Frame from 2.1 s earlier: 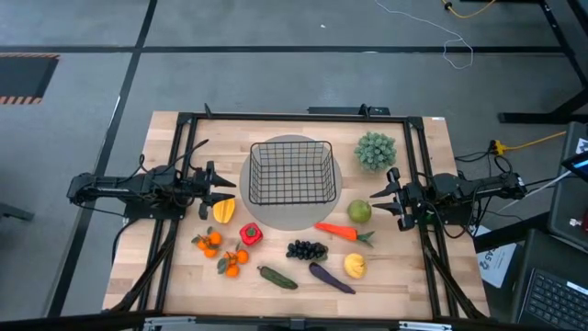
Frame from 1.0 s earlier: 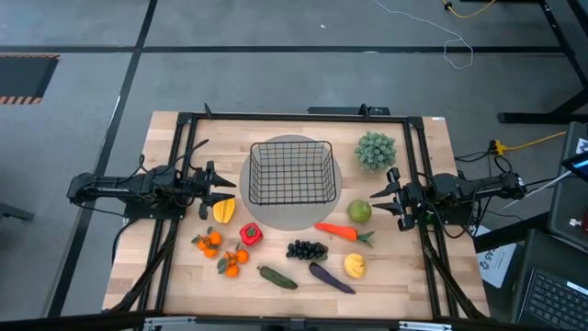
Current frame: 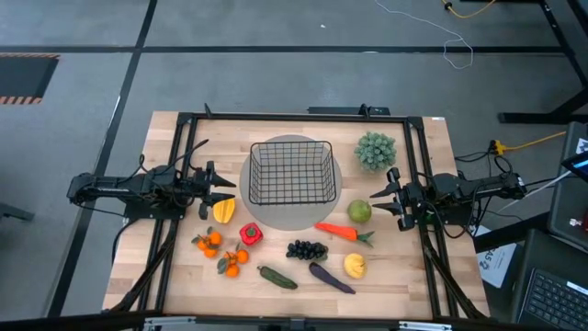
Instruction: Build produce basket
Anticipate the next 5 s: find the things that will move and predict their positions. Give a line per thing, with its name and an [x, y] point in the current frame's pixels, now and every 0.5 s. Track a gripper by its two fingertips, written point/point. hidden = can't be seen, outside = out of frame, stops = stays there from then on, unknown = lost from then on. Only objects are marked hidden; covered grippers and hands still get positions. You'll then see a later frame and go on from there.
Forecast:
robot's right gripper: [372, 205]/[370, 197] [372, 205]/[370, 197] [372, 205]/[370, 197] [372, 205]/[370, 197] [372, 205]/[371, 197] [372, 205]/[371, 197] [371, 201]/[370, 193] [385, 193]/[383, 185] [381, 195]/[381, 188] [371, 205]/[373, 199] [365, 208]/[367, 202]

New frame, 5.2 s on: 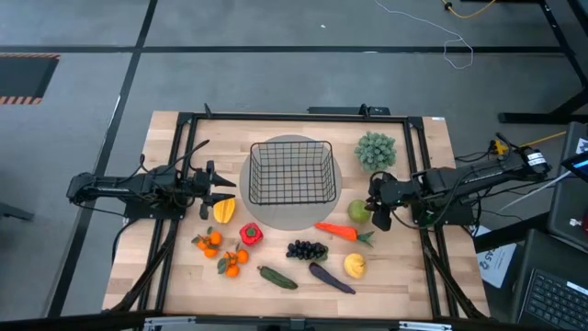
green pear: [359, 211] [359, 212] [357, 214] [353, 217] [342, 216] [322, 204] [308, 197] [303, 181] [302, 176] [304, 166] [304, 166]
robot's left gripper: [236, 186]/[235, 196] [236, 186]/[235, 196] [236, 186]/[235, 196] [236, 186]/[235, 196] [236, 186]/[235, 196] [236, 186]/[235, 196] [226, 166]/[225, 175] [239, 147]/[241, 157] [272, 153]/[274, 163] [280, 154]/[283, 163] [290, 158]/[292, 167]
robot's right gripper: [365, 209]/[366, 202] [365, 205]/[365, 205] [362, 205]/[362, 205] [357, 207]/[357, 207] [350, 211]/[350, 211] [338, 195]/[338, 195] [323, 192]/[323, 192] [316, 179]/[316, 179] [317, 171]/[317, 171] stops

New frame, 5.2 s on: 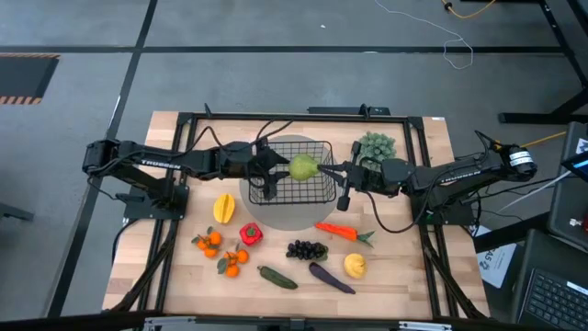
green pear: [304, 166] [304, 166] [303, 168] [303, 169] [303, 169] [301, 180] [304, 176] [306, 170] [306, 169] [305, 173] [304, 184]
robot's left gripper: [291, 163]/[293, 172] [293, 166]/[295, 176] [295, 167]/[296, 177] [295, 169]/[296, 178] stops
robot's right gripper: [318, 167]/[318, 167] [318, 167]/[318, 167] [318, 169]/[318, 169] [318, 169]/[318, 169] [318, 169]/[318, 169] [317, 178]/[317, 178] [318, 187]/[318, 187] [321, 172]/[321, 172] stops

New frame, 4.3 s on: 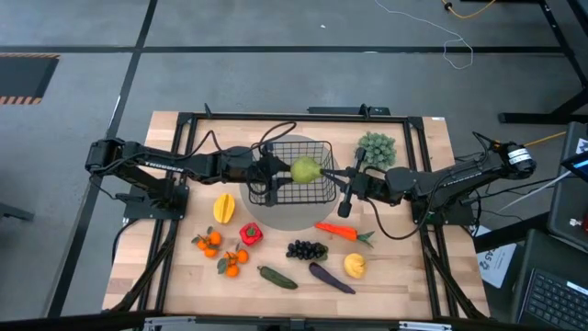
green pear: [306, 169] [305, 180] [303, 190] [303, 196] [304, 184] [305, 175] [305, 174] [304, 176] [304, 177] [305, 176] [305, 185]
robot's left gripper: [297, 170]/[298, 178] [297, 174]/[297, 174] [296, 172]/[296, 172] [296, 172]/[296, 172] [296, 170]/[297, 175] [299, 181]/[299, 192] [299, 175]/[300, 186] [298, 175]/[299, 186] [299, 175]/[299, 186] [300, 180]/[300, 181] [300, 180]/[300, 180]
robot's right gripper: [321, 172]/[321, 172] [321, 172]/[321, 172] [320, 176]/[320, 176] [320, 197]/[320, 197] [320, 175]/[320, 175] [320, 174]/[320, 174] [320, 174]/[320, 174] [320, 176]/[320, 176] [319, 179]/[319, 179] [320, 179]/[320, 179] [319, 195]/[319, 195]

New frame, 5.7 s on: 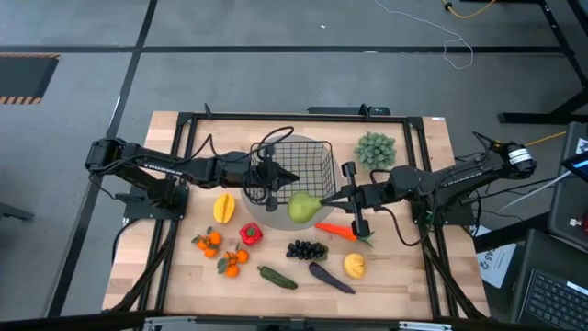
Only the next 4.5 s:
green pear: [304, 207] [311, 184] [311, 181] [309, 183] [308, 187] [308, 189] [309, 189] [309, 188] [310, 187] [310, 203]
robot's left gripper: [299, 178]/[299, 178] [300, 178]/[300, 186] [301, 178]/[301, 187] [302, 185]/[301, 194] [302, 183]/[301, 192] [302, 185]/[301, 194] [306, 185]/[305, 194] [306, 184]/[306, 190] [306, 186]/[306, 186] [306, 180]/[306, 180]
robot's right gripper: [322, 203]/[322, 203] [329, 180]/[329, 180] [328, 179]/[328, 179] [325, 182]/[325, 182] [325, 184]/[325, 184] [325, 186]/[325, 186] [325, 187]/[325, 187] [325, 187]/[325, 187] [325, 190]/[325, 190] [328, 203]/[328, 203]

